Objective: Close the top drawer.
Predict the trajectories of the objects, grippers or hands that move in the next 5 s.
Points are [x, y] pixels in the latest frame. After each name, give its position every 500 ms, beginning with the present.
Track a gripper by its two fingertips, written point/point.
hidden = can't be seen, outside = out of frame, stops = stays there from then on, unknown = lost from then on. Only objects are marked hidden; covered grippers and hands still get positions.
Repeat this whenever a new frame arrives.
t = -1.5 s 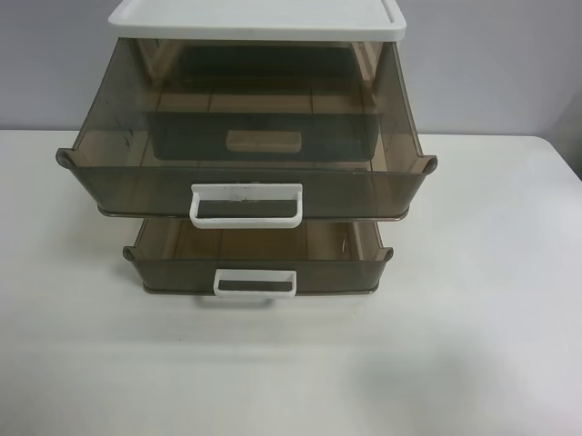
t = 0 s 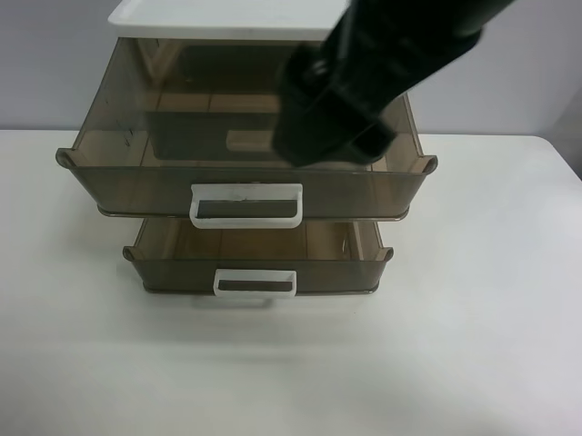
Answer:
translucent brown drawer with white handle: [249, 133] [249, 133] hidden [249, 131] [252, 113] [254, 100] [257, 82] [258, 72] stops
black robot gripper: outside [186, 291]/[173, 291] [203, 273]/[190, 273] [225, 230]/[214, 230] [241, 181]/[230, 181] [246, 150]/[237, 150] [259, 106]/[250, 106] [266, 84]/[257, 84] [269, 81]/[261, 81] outside outside

